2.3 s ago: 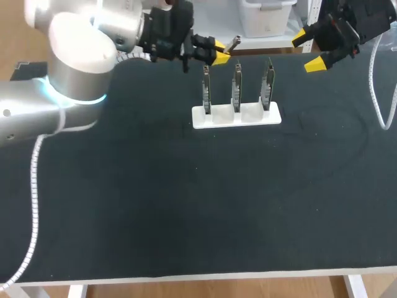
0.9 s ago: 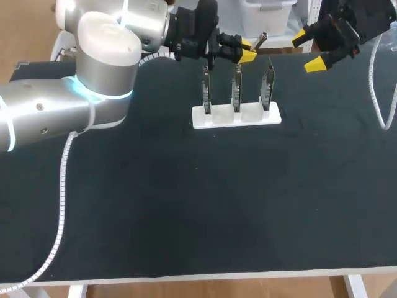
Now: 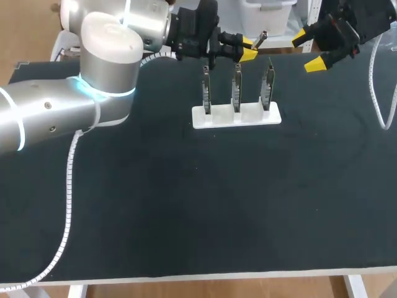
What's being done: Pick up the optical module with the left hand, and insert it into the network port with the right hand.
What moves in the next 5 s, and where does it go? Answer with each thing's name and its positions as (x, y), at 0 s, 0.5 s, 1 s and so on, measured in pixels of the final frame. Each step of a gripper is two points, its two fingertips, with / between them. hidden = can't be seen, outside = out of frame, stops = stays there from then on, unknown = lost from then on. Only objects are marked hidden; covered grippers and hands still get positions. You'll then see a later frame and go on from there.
small metal optical module: (259, 41) (269, 39) (279, 41) (290, 42) (296, 41) (299, 43) (299, 43) (299, 43) (295, 44) (288, 46) (289, 45)
robot's left gripper: (255, 49)/(255, 53) (264, 50)/(264, 53) (279, 58)/(279, 62) (286, 52)/(287, 57) (291, 50)/(291, 54) (295, 53)/(296, 57) (295, 53)/(295, 57) (294, 53)/(295, 57) (286, 51)/(286, 55) (281, 55)/(281, 59) (284, 54)/(285, 58)

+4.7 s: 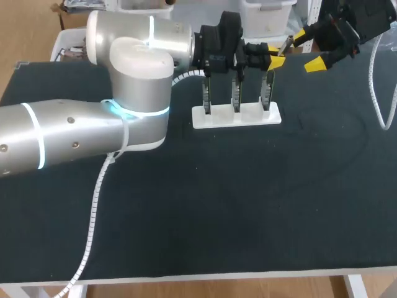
small metal optical module: (285, 47) (290, 44) (292, 42) (292, 42) (292, 42) (292, 42) (292, 42) (288, 38) (289, 38) (290, 40) (292, 41)
robot's right gripper: (305, 67)/(292, 45) (305, 67)/(292, 45) (302, 67)/(289, 43) (300, 53)/(286, 24) (289, 55)/(275, 26) (289, 54)/(275, 25) (289, 53)/(275, 25) (285, 45)/(279, 34) (286, 45)/(280, 33) (289, 53)/(275, 25) (290, 52)/(276, 23)

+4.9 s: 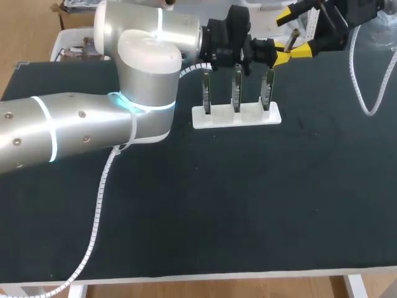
robot's left gripper: (287, 52)/(288, 56) (287, 52)/(288, 56) (287, 52)/(288, 56) (287, 52)/(288, 56) (285, 51)/(286, 55) (285, 48)/(288, 59) (284, 41)/(291, 68) (280, 42)/(287, 69) (266, 36)/(271, 59) (257, 42)/(264, 65) (256, 37)/(262, 60)
robot's right gripper: (290, 52)/(276, 24) (291, 49)/(276, 20) (291, 49)/(277, 20) (290, 48)/(277, 22) (286, 38)/(283, 32) stops

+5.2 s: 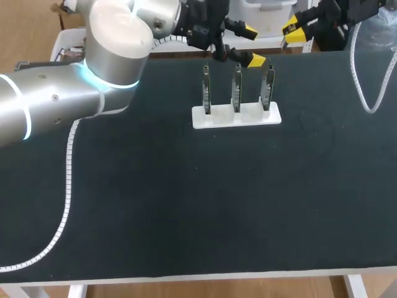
small metal optical module: (287, 37) (281, 37) (280, 43) (278, 50) (277, 55) (277, 57) (277, 59) stops
robot's right gripper: (285, 37)/(282, 33) (278, 35)/(276, 31) (283, 46)/(280, 42) (278, 52)/(276, 49) (275, 55)/(273, 51) (276, 57)/(274, 54) (276, 59)/(274, 55) (275, 60)/(273, 57) (275, 56)/(272, 53) stops

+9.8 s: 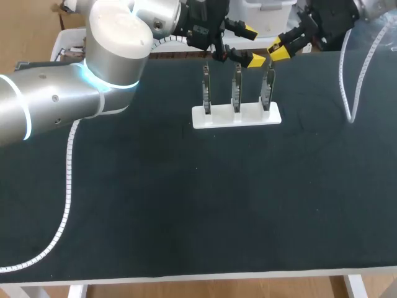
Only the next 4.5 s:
robot's right gripper: (271, 56)/(269, 53) (271, 56)/(270, 53) (270, 57)/(268, 53) (270, 56)/(269, 53) (270, 57)/(268, 53) (269, 55)/(268, 52) (269, 50)/(267, 47) (272, 48)/(270, 44) (272, 50)/(270, 47) (271, 54)/(269, 51)

